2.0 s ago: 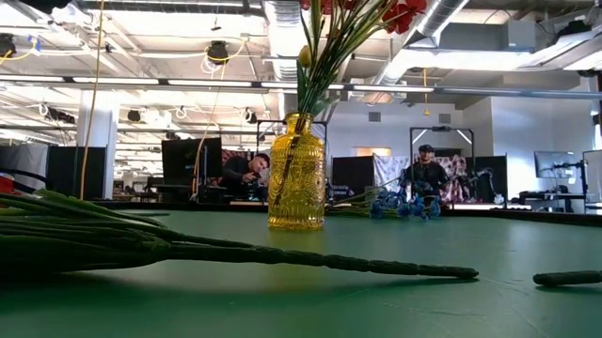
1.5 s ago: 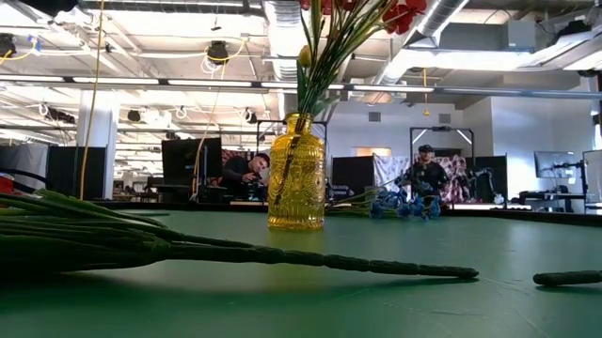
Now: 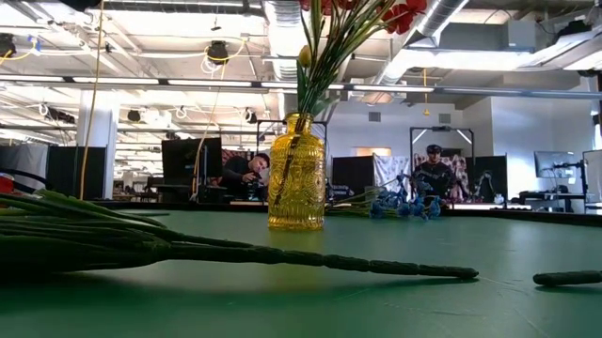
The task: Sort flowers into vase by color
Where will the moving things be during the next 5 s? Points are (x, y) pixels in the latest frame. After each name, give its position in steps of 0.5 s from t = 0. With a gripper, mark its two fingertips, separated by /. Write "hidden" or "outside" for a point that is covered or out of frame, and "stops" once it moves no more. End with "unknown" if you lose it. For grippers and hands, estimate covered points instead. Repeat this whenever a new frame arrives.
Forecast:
red flower bunch: hidden hidden hidden hidden hidden hidden (231, 2) (245, 8) (261, 11) (272, 11) (281, 11)
robot's left gripper: outside outside outside outside outside outside outside (258, 29)/(258, 29) (292, 50)/(292, 50) (296, 42)/(296, 41) (296, 25)/(296, 25)

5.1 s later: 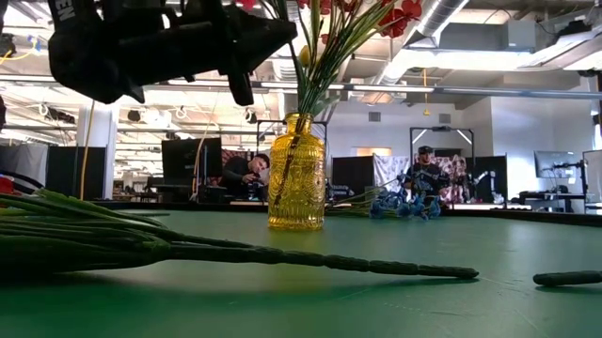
yellow glass vase: (296, 175) (296, 175) (293, 175) (292, 175) (294, 175) (286, 174) (263, 174) (249, 174) (250, 174) (253, 174) (260, 174)
red flower bunch: (330, 63) (330, 63) (327, 63) (326, 62) (328, 63) (319, 61) (289, 58) (273, 57) (282, 59) (292, 60) (296, 60)
red flower bunch: (282, 11) (285, 19) (287, 21) (290, 36) (295, 55) (286, 60) (259, 49) (243, 43) (243, 48) (244, 56) (248, 60)
robot's left gripper: (297, 28)/(297, 28) (299, 46)/(299, 46) (299, 50)/(299, 50) (300, 65)/(300, 65) (307, 102)/(307, 102) (306, 107)/(308, 96) (278, 113)/(276, 96) (269, 75)/(265, 56) (260, 93)/(253, 74) (248, 104)/(237, 85) (218, 121)/(209, 111)

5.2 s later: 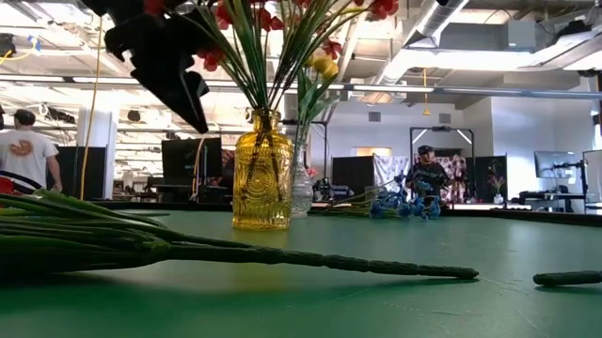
yellow glass vase: (262, 174) (262, 174) (262, 174) (262, 174) (262, 174) (262, 174) (262, 174) (261, 173) (275, 172) (307, 173) (326, 174)
red flower bunch: (297, 60) (297, 60) (297, 60) (297, 60) (297, 60) (296, 60) (294, 60) (290, 60) (297, 59) (315, 59) (321, 60)
red flower bunch: (249, 62) (249, 62) (247, 62) (246, 62) (246, 62) (246, 62) (246, 62) (245, 62) (254, 62) (282, 60) (313, 61)
robot's left gripper: (205, 132)/(195, 124) (212, 82)/(203, 74) (152, 78)/(148, 73) (121, 117)/(115, 113) (140, 114)/(136, 108) stops
robot's right gripper: outside outside outside (411, 36)/(405, 65) (358, 92)/(367, 108) (277, 110)/(287, 121) (256, 109)/(268, 122) (259, 118)/(267, 128) (270, 126)/(275, 132) (310, 120)/(313, 127) (316, 129)/(320, 138)

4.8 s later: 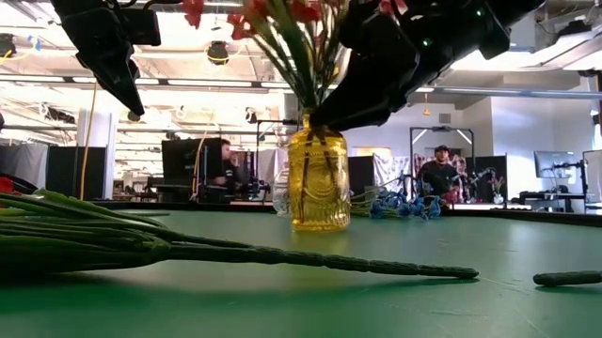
yellow glass vase: (319, 174) (336, 176) stops
red flower bunch: (296, 61) (339, 62) (350, 64) stops
red flower bunch: (42, 199) (42, 199) (42, 199) (42, 199) (42, 199) (56, 188) (127, 134) (193, 5) hidden hidden hidden
robot's left gripper: (141, 113)/(138, 106) (140, 115)/(139, 106) (102, 171)/(107, 168) (99, 202)/(105, 203) (87, 221)/(91, 226) (120, 203)/(120, 203) (194, 100)/(194, 99) outside outside outside outside
robot's right gripper: (314, 126)/(318, 134) (339, 124)/(340, 133) (389, 119)/(386, 130) (445, 118)/(432, 134) (463, 110)/(445, 126) (463, 110)/(445, 126) (462, 109)/(446, 127) (457, 96)/(441, 117) outside outside outside

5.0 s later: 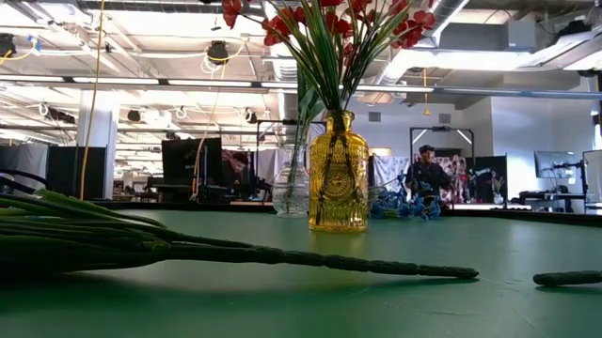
red flower bunch: hidden hidden hidden hidden hidden hidden (406, 2) (371, 3) (352, 7) (344, 19) (337, 43)
robot's right gripper: outside outside outside outside outside outside outside outside (355, 2)/(355, 2) (343, 41)/(343, 41) (339, 81)/(339, 81)

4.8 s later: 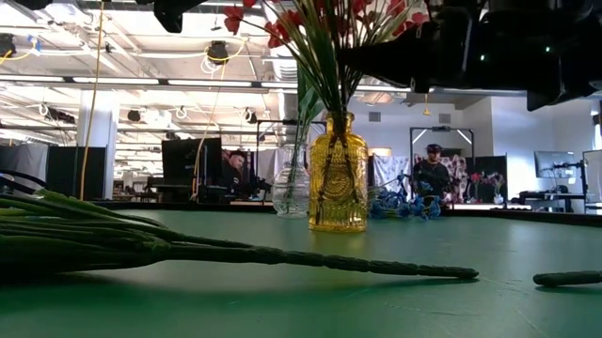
red flower bunch: (322, 66) (328, 64) (328, 64) (334, 63) stops
red flower bunch: (340, 30) (333, 62) (331, 64) stops
dark green flower stem: (570, 278) (570, 278) (570, 278) (570, 278) (570, 278) (570, 278) (570, 278) (570, 278) (570, 278) (559, 272) (536, 260)
robot's left gripper: outside outside outside outside outside outside outside (387, 14)/outside outside outside (597, 244)/(598, 244)
robot's right gripper: (341, 60)/(341, 60) (338, 101)/(338, 101) (337, 104)/(337, 105) (347, 107)/(346, 109) (400, 107)/(391, 116) (461, 68)/(436, 93) (518, 63)/(475, 102) outside outside outside outside

